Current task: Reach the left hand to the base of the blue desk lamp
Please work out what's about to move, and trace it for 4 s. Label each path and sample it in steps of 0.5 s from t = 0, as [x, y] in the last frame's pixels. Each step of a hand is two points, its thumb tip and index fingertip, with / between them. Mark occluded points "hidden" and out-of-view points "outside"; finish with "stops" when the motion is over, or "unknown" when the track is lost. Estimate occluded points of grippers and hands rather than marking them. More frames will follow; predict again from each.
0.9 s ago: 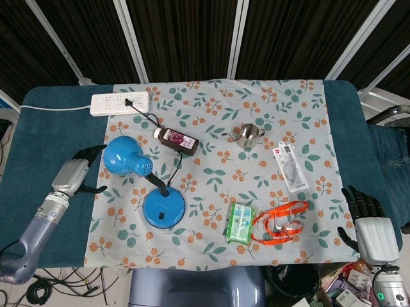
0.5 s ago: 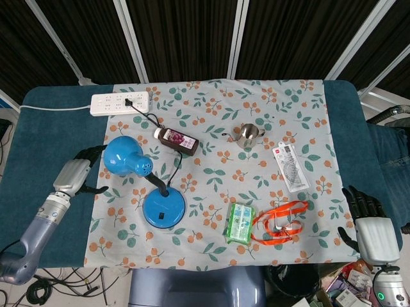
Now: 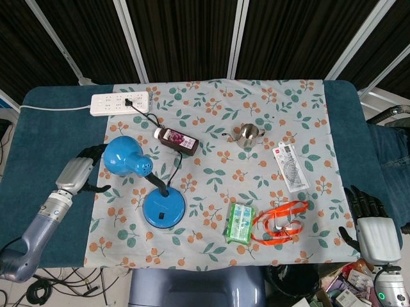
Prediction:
left robot hand: [110, 186]/[110, 145] [103, 193]/[106, 155] [99, 218]/[111, 185] [120, 227]/[138, 201] [136, 235]/[154, 210] [140, 237]/[159, 213] [142, 237]/[160, 215] stops

